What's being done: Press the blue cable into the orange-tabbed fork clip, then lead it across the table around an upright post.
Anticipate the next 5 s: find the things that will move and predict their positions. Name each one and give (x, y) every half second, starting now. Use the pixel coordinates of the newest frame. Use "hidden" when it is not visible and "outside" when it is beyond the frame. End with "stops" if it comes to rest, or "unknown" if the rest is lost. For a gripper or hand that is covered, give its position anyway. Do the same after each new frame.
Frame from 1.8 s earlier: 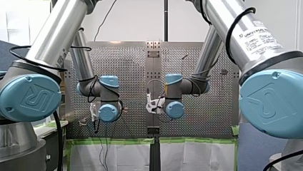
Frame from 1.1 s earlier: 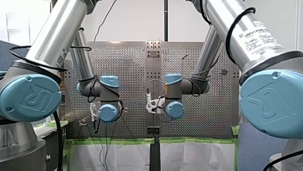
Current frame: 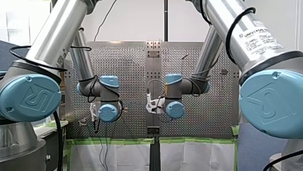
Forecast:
blue cable: (108, 130) (106, 132) (106, 132) (106, 132) (106, 132) (106, 133) (105, 136) (104, 138) stops
robot's left gripper: (119, 104) (118, 109) (118, 110) (118, 110) (119, 108) (120, 107) (117, 112) (113, 117) (109, 126) (112, 132) (110, 127)
robot's right gripper: (162, 101) (162, 101) (162, 101) (162, 111) (164, 125) (158, 114) (153, 120) (153, 126) (153, 121) (152, 119) (157, 121)

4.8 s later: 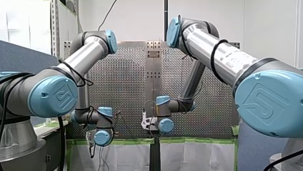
blue cable: (105, 140) (104, 140) (103, 138) (104, 136) (103, 136) (103, 136) (104, 136) (104, 135) (104, 133) stops
robot's left gripper: (111, 131) (110, 124) (109, 123) (110, 116) (109, 115) (109, 116) (109, 119) (110, 116) (109, 115) stops
robot's right gripper: (155, 120) (156, 118) (151, 117) (150, 116) (151, 116) (151, 116) (152, 116) (152, 114) (157, 112) (161, 113) (162, 115)

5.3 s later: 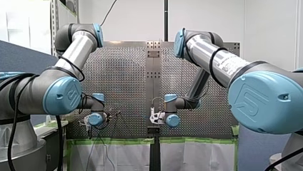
robot's left gripper: (108, 117) (107, 122) (108, 123) (110, 121) (110, 115) (113, 114) (112, 114) (115, 117) stops

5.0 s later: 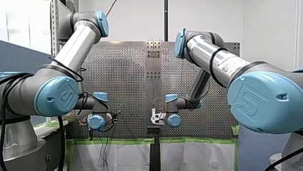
robot's left gripper: (114, 117) (114, 117) (114, 117) (117, 117) (124, 115) (124, 112) (125, 117) (125, 118) (125, 118) (128, 114) (127, 114)

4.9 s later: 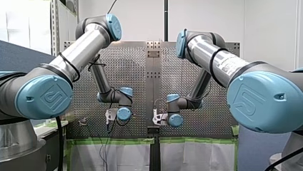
blue cable: (111, 131) (111, 131) (111, 131) (111, 131) (112, 129) (113, 127) (114, 125) (114, 123) (115, 121) (116, 120) (116, 119)
robot's left gripper: (126, 114) (128, 114) (127, 113) (127, 113) (130, 110) (135, 100) (139, 86) (141, 82) (143, 77) (144, 71) (146, 65)
robot's right gripper: (164, 117) (164, 118) (164, 118) (164, 118) (165, 115) (164, 106) (163, 91) (165, 77) (166, 63) (168, 58) (171, 55)

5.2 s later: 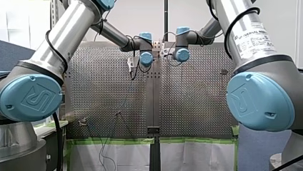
blue cable: (116, 118) (117, 117) (117, 116) (118, 114) (118, 113) (119, 112) stops
robot's left gripper: (147, 63) (149, 56) (150, 52) (152, 49) (155, 47) (158, 47) (162, 48) (166, 51) (168, 55) (169, 58) (169, 58)
robot's right gripper: (172, 53) (176, 48) (180, 46) (186, 44) (192, 43) (197, 43) (201, 45) (204, 48) (207, 50) (208, 55) (206, 59)

